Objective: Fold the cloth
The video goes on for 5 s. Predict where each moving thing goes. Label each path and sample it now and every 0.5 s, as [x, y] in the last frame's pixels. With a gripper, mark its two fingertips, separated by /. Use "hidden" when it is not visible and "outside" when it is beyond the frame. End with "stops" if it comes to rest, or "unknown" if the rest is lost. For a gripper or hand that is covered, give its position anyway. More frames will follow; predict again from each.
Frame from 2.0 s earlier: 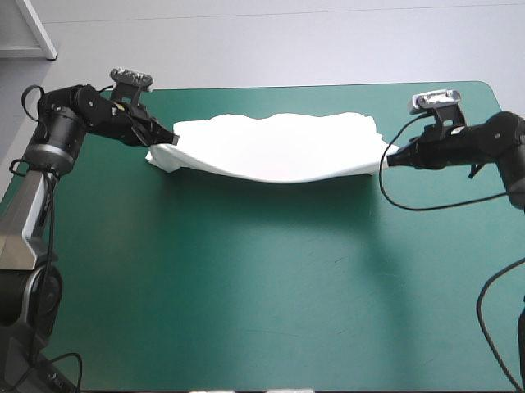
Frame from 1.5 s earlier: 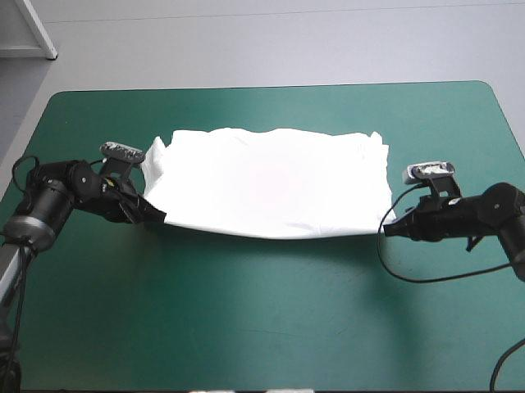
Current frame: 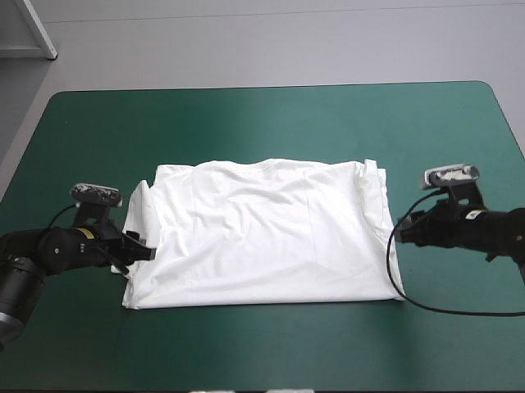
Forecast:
left gripper: [155, 254]/[128, 273] [146, 230]/[128, 248] [143, 219]/[132, 234] [149, 221]/[141, 231] [167, 225]/[164, 230] [206, 238]/[203, 244] [210, 230]/[203, 242] [162, 290]/[136, 313] [159, 298]/[140, 318] [170, 294]/[153, 310] [175, 295]/[162, 306]
right gripper: [396, 235]/[407, 221] [400, 210]/[406, 192] [402, 196]/[406, 175] [402, 196]/[406, 176] [401, 196]/[405, 176] [400, 197]/[404, 177] [401, 202]/[405, 182] [397, 242]/[406, 227] [394, 259]/[402, 246] [395, 263]/[404, 251] [394, 271]/[403, 267]

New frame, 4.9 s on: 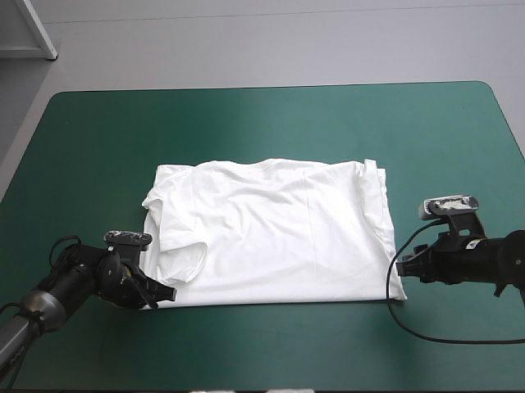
white cloth: [270, 234] [270, 234] [270, 234] [272, 235] [272, 249] [277, 240] [277, 229] stops
left gripper: [176, 294]/[157, 308] [175, 296]/[172, 303] [175, 297]/[172, 303] [173, 300]/[170, 306] [158, 311]/[155, 317] [164, 260]/[161, 266] [179, 210]/[170, 221] [203, 202]/[190, 215] [239, 215]/[229, 226] [275, 229]/[269, 236] [282, 232]/[277, 239]
right gripper: [397, 269]/[407, 259] [386, 276]/[395, 286] [372, 285]/[386, 296] [381, 288]/[386, 295] [391, 307]/[395, 313] [391, 269]/[394, 275] [377, 213]/[379, 218] [372, 191]/[374, 196] [380, 195]/[382, 202] [388, 200]/[390, 207] [384, 207]/[403, 217]

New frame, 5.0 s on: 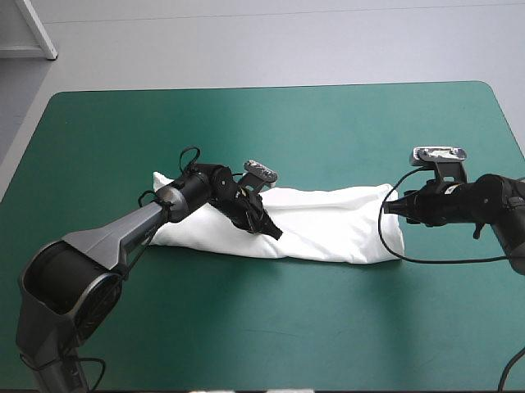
white cloth: [275, 225] [275, 225] [275, 222] [275, 219] [265, 217] [233, 216] [209, 218] stops
left gripper: [282, 233]/[277, 239] [282, 233]/[277, 239] [283, 232]/[278, 239] [283, 232]/[278, 238] [276, 218]/[271, 224] [123, 137]/[103, 156] [105, 138]/[83, 159] [110, 142]/[88, 162] [117, 148]/[94, 167] [119, 149]/[96, 168] [125, 151]/[101, 169]
right gripper: [384, 207]/[404, 218] [373, 211]/[387, 224] [371, 205]/[380, 215] [368, 198]/[373, 206] [349, 192]/[353, 198] [257, 176]/[261, 183] [166, 207]/[171, 213] [148, 215]/[156, 219] [175, 191]/[190, 193] [235, 165]/[248, 169] [247, 196]/[257, 201]

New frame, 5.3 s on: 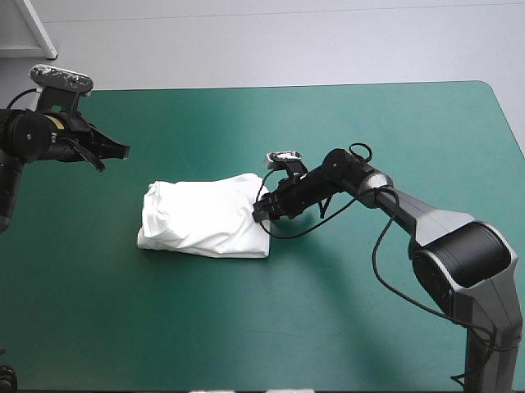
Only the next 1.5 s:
white cloth: [206, 218] [254, 211] [395, 192] [422, 194]
right gripper: [253, 214]/[262, 219] [295, 201]/[307, 209] [422, 172]/[443, 185] [450, 174]/[472, 194]

